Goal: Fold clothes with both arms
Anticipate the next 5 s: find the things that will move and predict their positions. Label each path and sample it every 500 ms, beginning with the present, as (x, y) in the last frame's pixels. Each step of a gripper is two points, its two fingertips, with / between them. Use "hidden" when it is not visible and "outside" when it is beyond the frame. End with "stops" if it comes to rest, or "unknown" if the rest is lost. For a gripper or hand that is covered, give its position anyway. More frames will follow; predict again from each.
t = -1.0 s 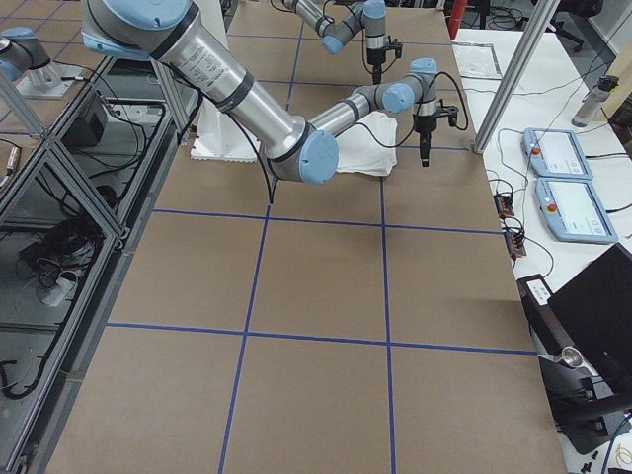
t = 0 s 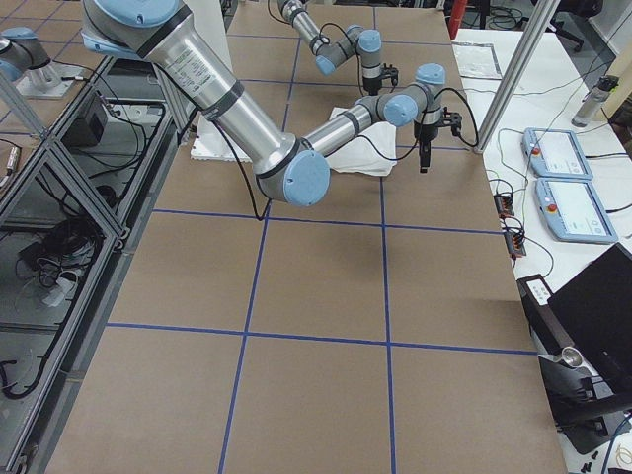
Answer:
robot's left gripper: (374, 107)/(374, 120) (377, 108)/(378, 121) (393, 103)/(395, 116) (408, 78)/(408, 90) (407, 35)/(402, 47) (390, 1)/(384, 12) outside outside outside stops
robot's right gripper: (422, 156)/(423, 173) (422, 157)/(423, 174) (420, 160)/(422, 177) (421, 179)/(427, 198) (413, 216)/(427, 239) (363, 262)/(375, 292) (332, 278)/(339, 311) (328, 282)/(334, 316) (325, 284)/(331, 318) stops

